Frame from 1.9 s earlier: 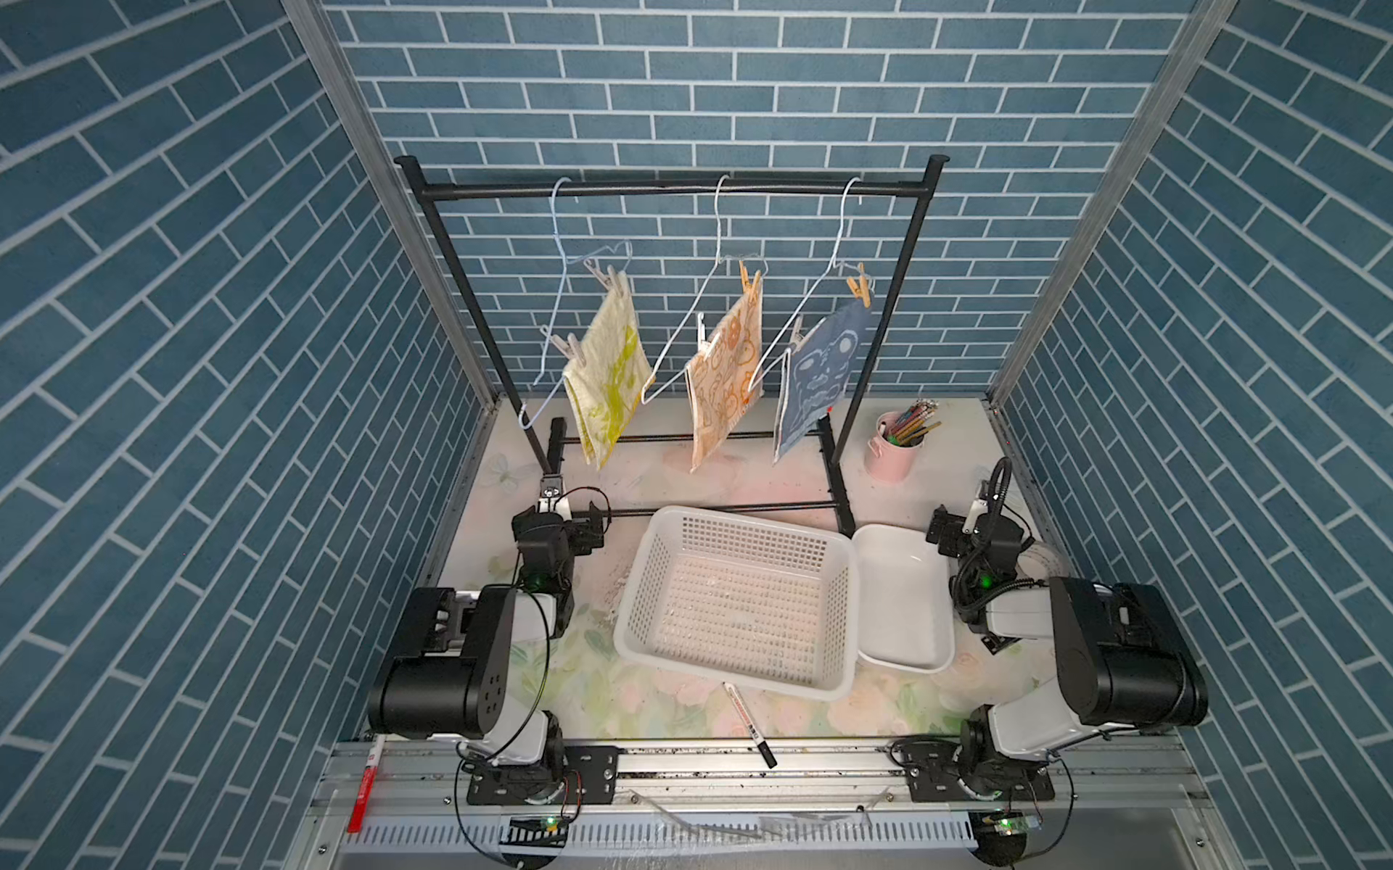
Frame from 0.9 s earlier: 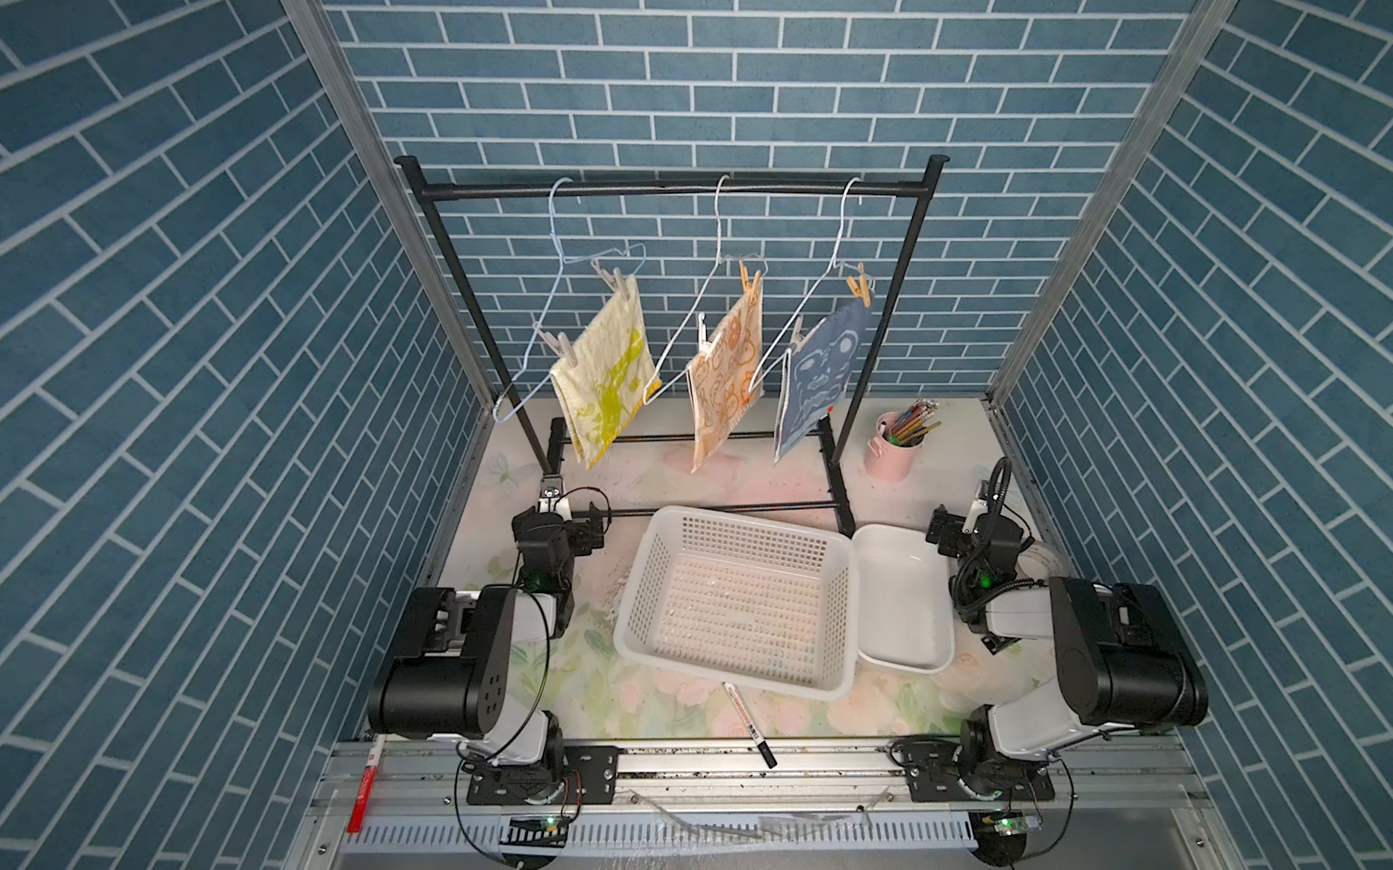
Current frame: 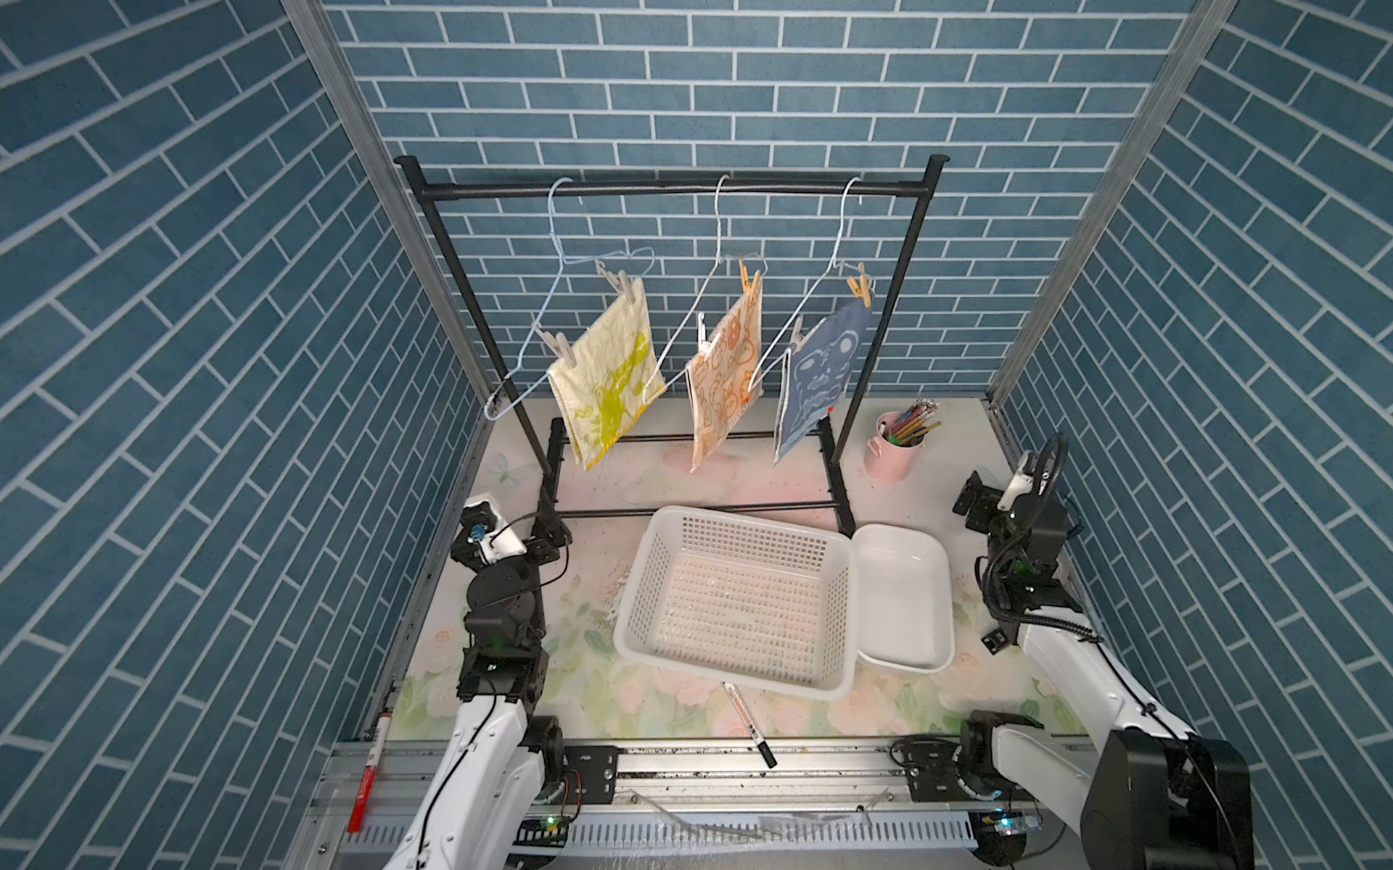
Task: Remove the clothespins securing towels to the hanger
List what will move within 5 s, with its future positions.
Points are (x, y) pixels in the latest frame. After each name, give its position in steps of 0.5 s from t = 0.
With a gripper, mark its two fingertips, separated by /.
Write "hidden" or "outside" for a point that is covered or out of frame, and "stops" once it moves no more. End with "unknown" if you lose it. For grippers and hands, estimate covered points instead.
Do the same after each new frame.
blue towel: (821, 376) (821, 376) (821, 376) (820, 376) (819, 373) (820, 351) (808, 314) (804, 369) (800, 461) (793, 515) (765, 559)
white wire hanger: (814, 300) (814, 300) (814, 300) (814, 300) (814, 300) (814, 297) (816, 294) (835, 355) (859, 426) (858, 472) (831, 508)
grey clothespin: (797, 335) (797, 335) (797, 335) (797, 335) (798, 335) (801, 333) (799, 335) (824, 398) (852, 471) (853, 525) (830, 555)
orange clothespin: (860, 287) (860, 287) (860, 287) hidden hidden (841, 249) (821, 222) (804, 275) (788, 355) (751, 410) (722, 452)
robot's left gripper: (480, 510)/(543, 491) (513, 504)/(575, 493) (527, 518)/(587, 512) (522, 519)/(583, 512) (520, 519)/(581, 511) (518, 519)/(578, 511) (520, 520)/(579, 512) (532, 512)/(584, 510) (568, 454)/(611, 478) (606, 441)/(643, 476) (606, 440)/(643, 476)
robot's right gripper: (975, 475)/(1034, 494) (967, 415)/(1011, 441) (876, 320)/(900, 346) (812, 272)/(829, 293) (794, 277)/(797, 282) (788, 282)/(789, 283) (789, 286)/(789, 287) (807, 345)/(808, 345) (851, 430)/(851, 429) (841, 478)/(841, 478) (827, 502)/(827, 502)

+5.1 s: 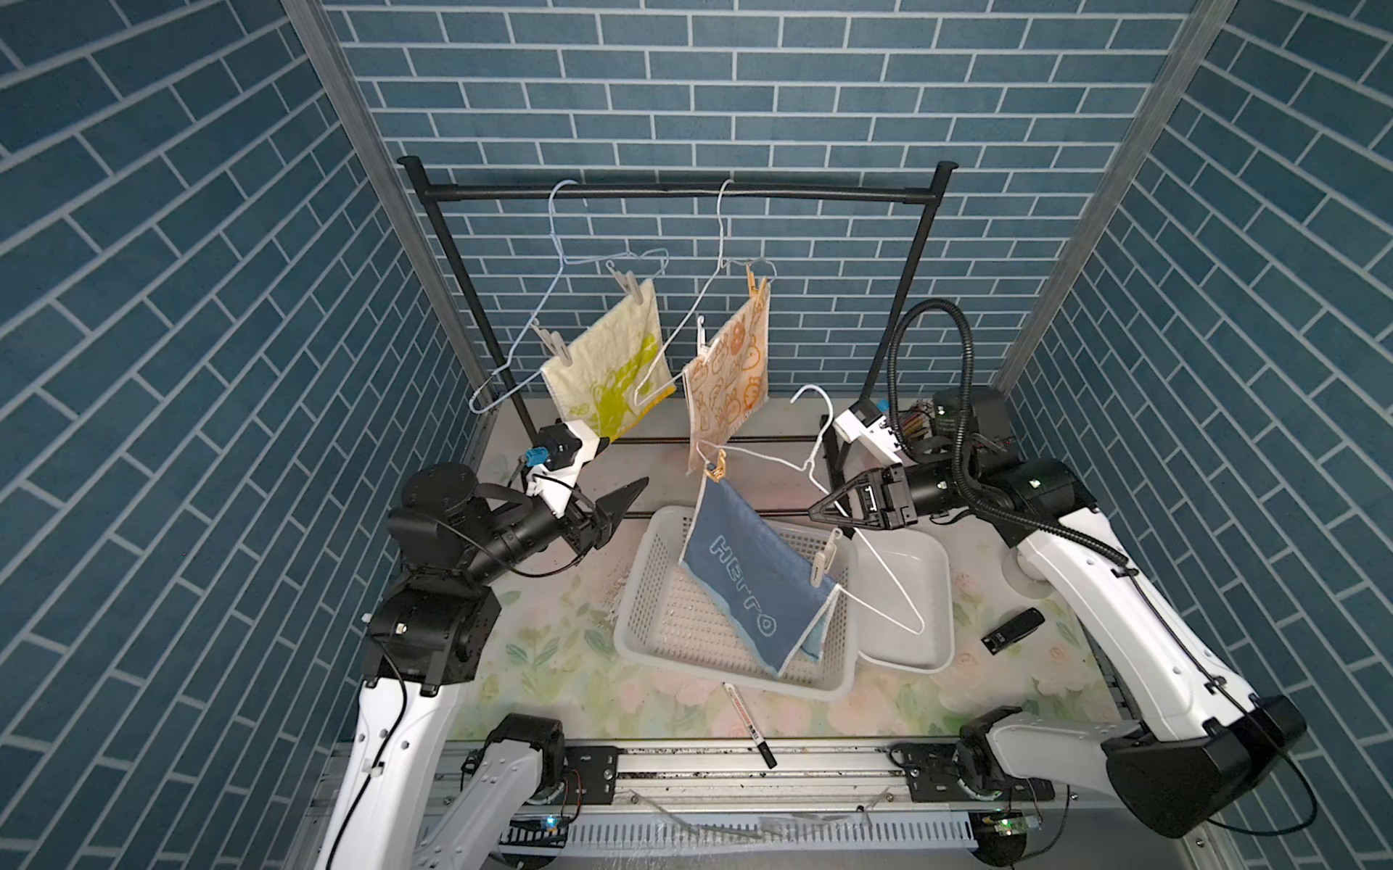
white wire hanger: (823, 518) (803, 520) (801, 524) (800, 524) (786, 514) (777, 511) stops
grey clothespin: (823, 561) (807, 559) (805, 563) (805, 564) (805, 549) (799, 540) stops
robot's left gripper: (611, 441)/(646, 478) (688, 465)/(707, 511) (725, 451)/(735, 495) (743, 469)/(743, 476) (727, 488)/(727, 490) (705, 503)/(706, 506) stops
robot's right gripper: (810, 514)/(810, 514) (794, 527)/(794, 526) (792, 534)/(791, 533) (790, 533)/(790, 533) (796, 524)/(799, 516) (844, 535)/(872, 488) (810, 600)/(827, 535) (772, 572)/(796, 513) (778, 582)/(794, 530) (788, 586)/(796, 541) (791, 577)/(792, 543)

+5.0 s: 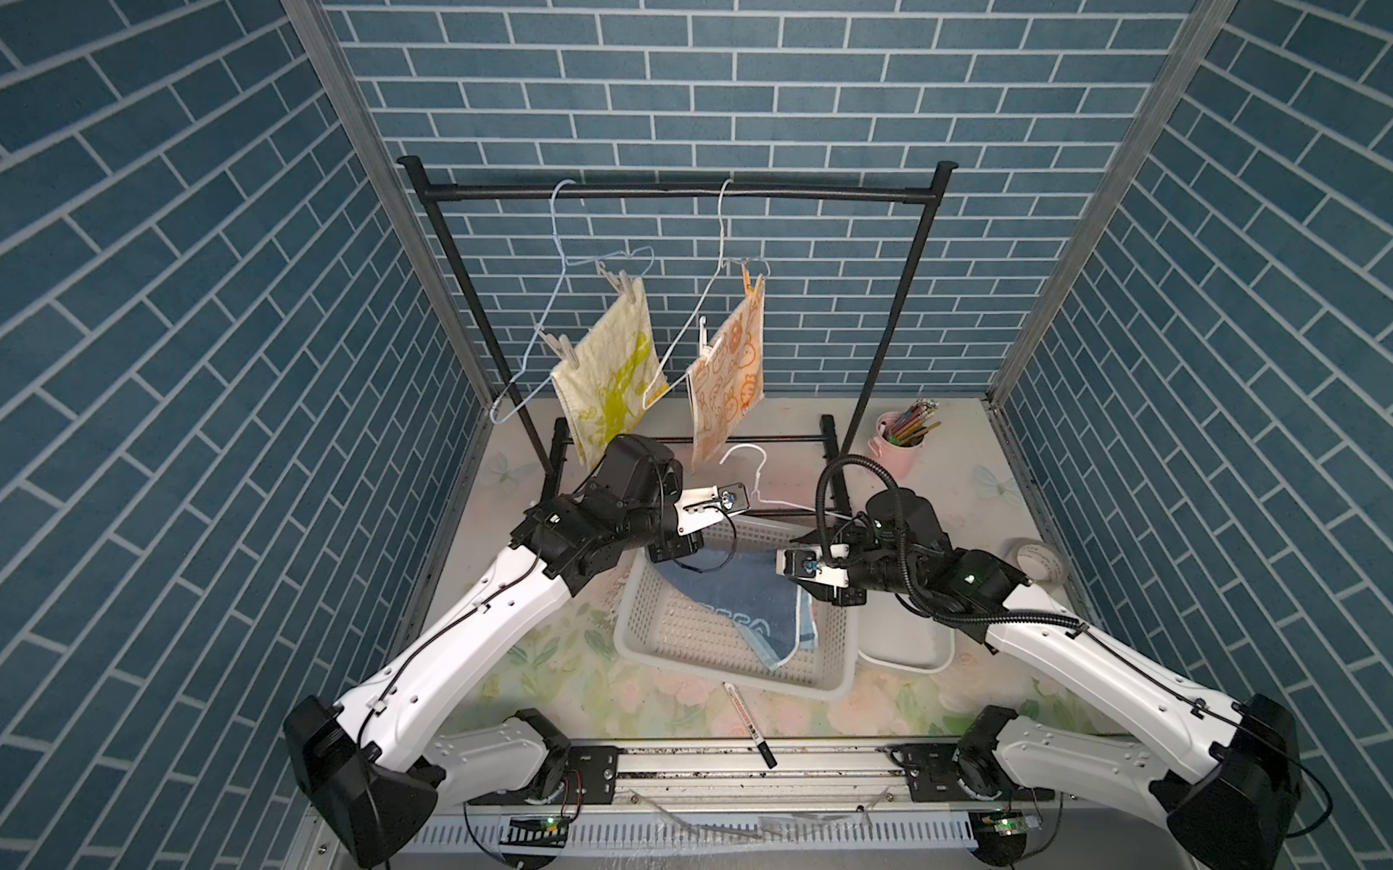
white wire hanger: (770, 518) (770, 518) (770, 518) (768, 518) (764, 518) (764, 518) (781, 527) stops
grey clothespin: (794, 537) (794, 537) (794, 537) (832, 552) (868, 610) (884, 616) stops
robot's right gripper: (791, 577)/(792, 544) (792, 571)/(792, 547) (791, 562)/(791, 550) (838, 554)/(840, 542) (908, 617)/(907, 606) (915, 632)/(920, 582) (866, 564)/(888, 509) (794, 525)/(810, 479) (777, 509)/(782, 486) (771, 510)/(772, 503) (780, 506)/(780, 504)

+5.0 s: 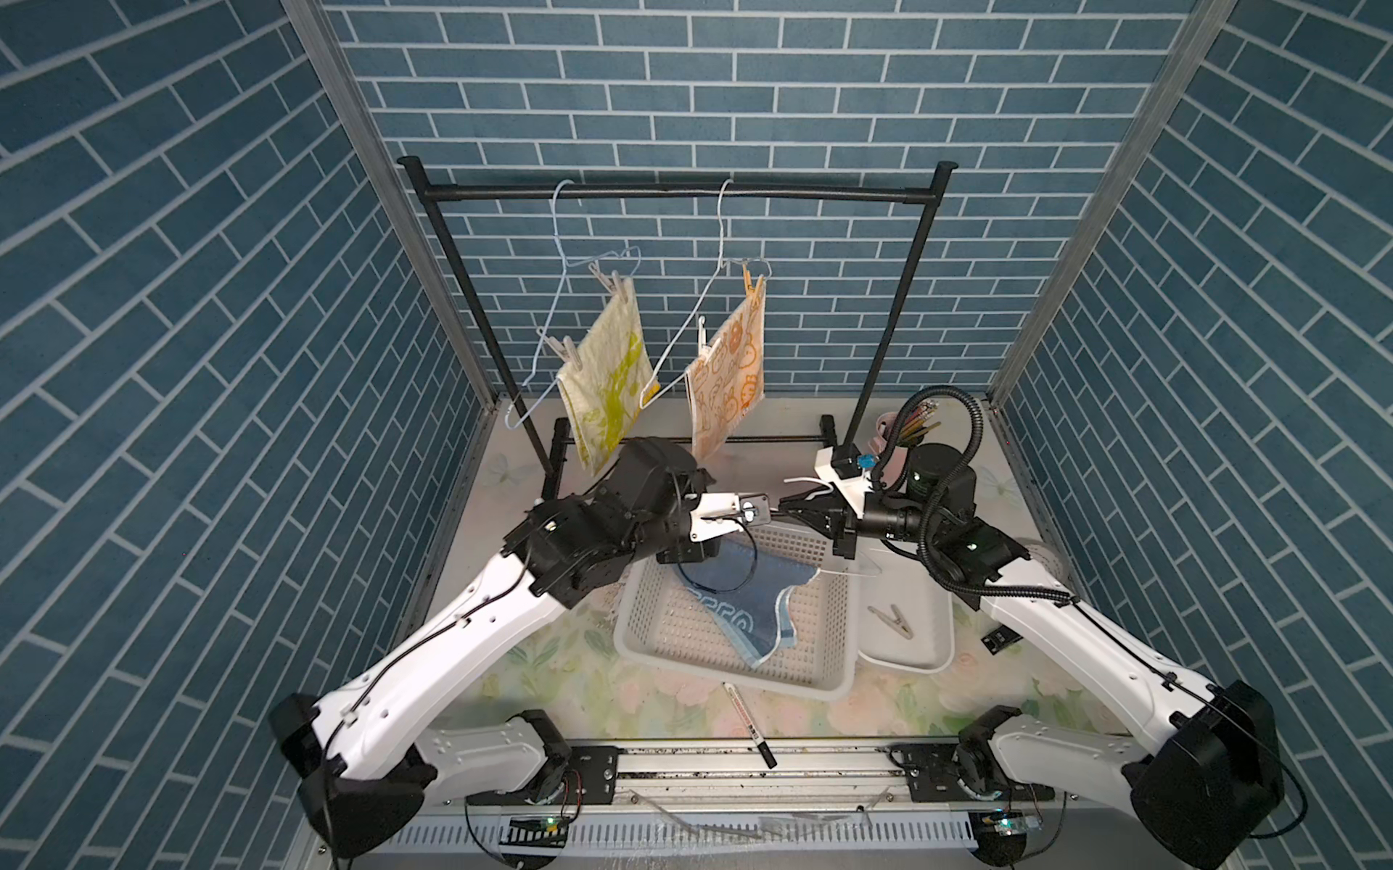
white wire hanger: (790, 526) (786, 524) (786, 524) (781, 529) (779, 526) (777, 559) stops
robot's left gripper: (712, 483)/(719, 525) (635, 478)/(660, 524) (650, 465)/(678, 508) (663, 462)/(692, 503) (646, 467)/(680, 514) (633, 450)/(663, 497) (672, 486)/(687, 536) (672, 506)/(683, 556) (677, 517)/(683, 551) (679, 524)/(683, 548) (680, 530)/(681, 537)
robot's right gripper: (780, 506)/(780, 504) (782, 503)/(782, 501) (781, 503)/(781, 501) (778, 505)/(778, 504) (775, 510)/(775, 508) (763, 564)/(763, 562) stops

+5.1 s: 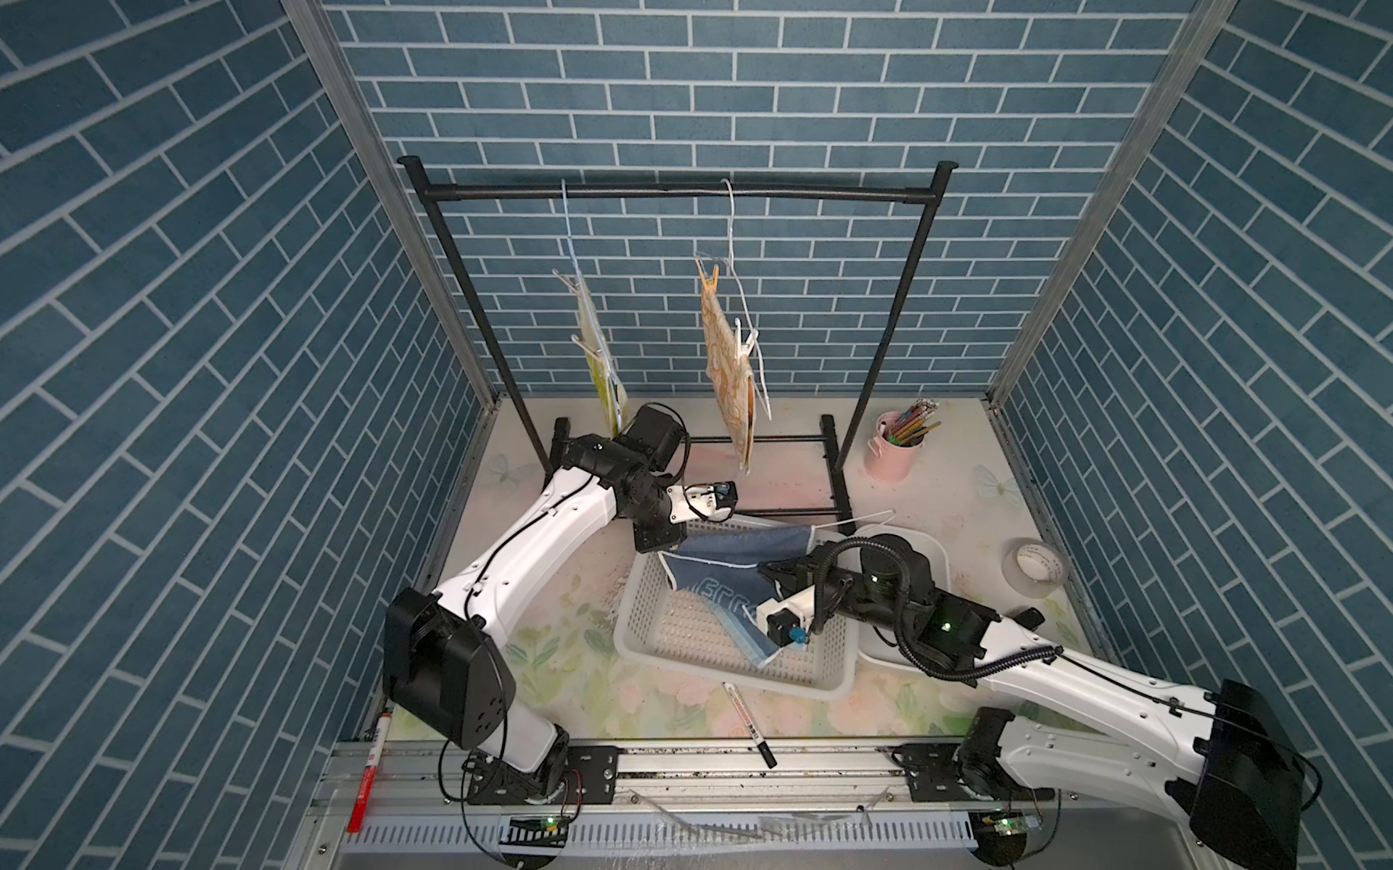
white wire hanger: (777, 563) (775, 587) (773, 598) stops
orange clothespin: (679, 535) hidden hidden (718, 509) (720, 499) (736, 493) (761, 491) (779, 489) hidden hidden (912, 602)
robot's left gripper: (679, 530)/(680, 537) (684, 522)/(685, 530) (693, 509)/(697, 516) (705, 501)/(709, 505) (709, 488)/(714, 491) (714, 486)/(718, 489) (709, 479)/(732, 494) (627, 476)/(670, 489) (573, 518)/(623, 520) stops
robot's right gripper: (760, 569)/(759, 567) (756, 579)/(756, 577) (791, 627)/(784, 580) (809, 584)/(819, 533) (735, 524)/(751, 476) (716, 500)/(725, 478) (729, 506)/(732, 498) (826, 499)/(833, 493) (927, 545)/(935, 546) (918, 595)/(926, 596) (908, 586)/(936, 592)

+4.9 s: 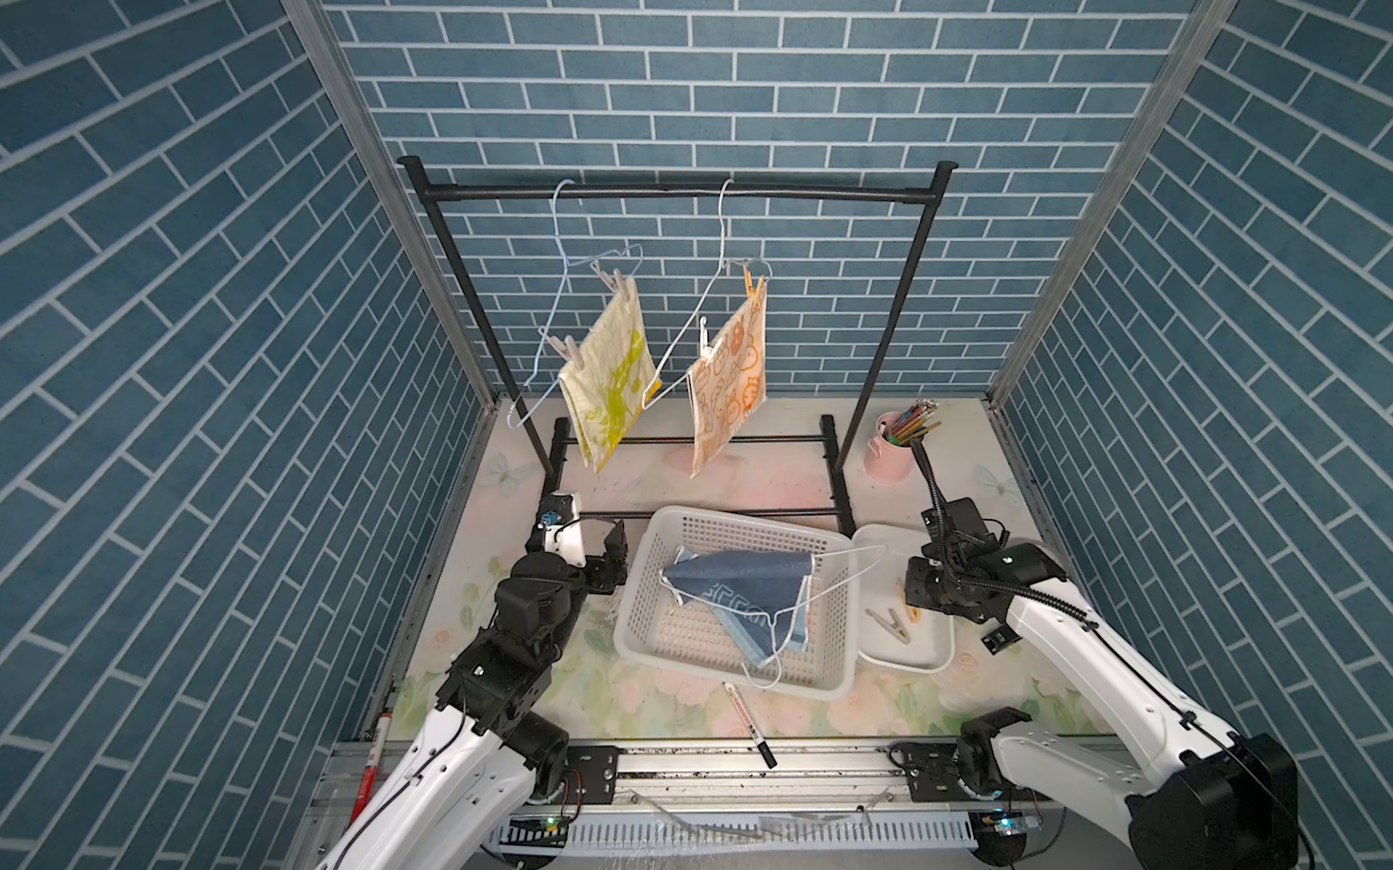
white wire hanger: (773, 598) (773, 598) (773, 598) (773, 598) (773, 598) (773, 598) (773, 598) (775, 565) (799, 552) stops
robot's left gripper: (571, 521)/(622, 524) (575, 522)/(624, 525) (575, 520)/(625, 523) (573, 519)/(623, 521) (573, 519)/(623, 521) (572, 518)/(623, 519) (571, 520)/(622, 522) (562, 522)/(613, 524) (624, 530)/(656, 531) (665, 505)/(688, 509) (675, 523)/(696, 528)
robot's right gripper: (909, 587)/(934, 593) (917, 541)/(949, 541) (871, 559)/(894, 522) (825, 623)/(822, 574) (792, 635)/(784, 594) (773, 630)/(767, 603) (759, 606)/(759, 604) (762, 559)/(762, 557) (784, 529)/(785, 527) stops

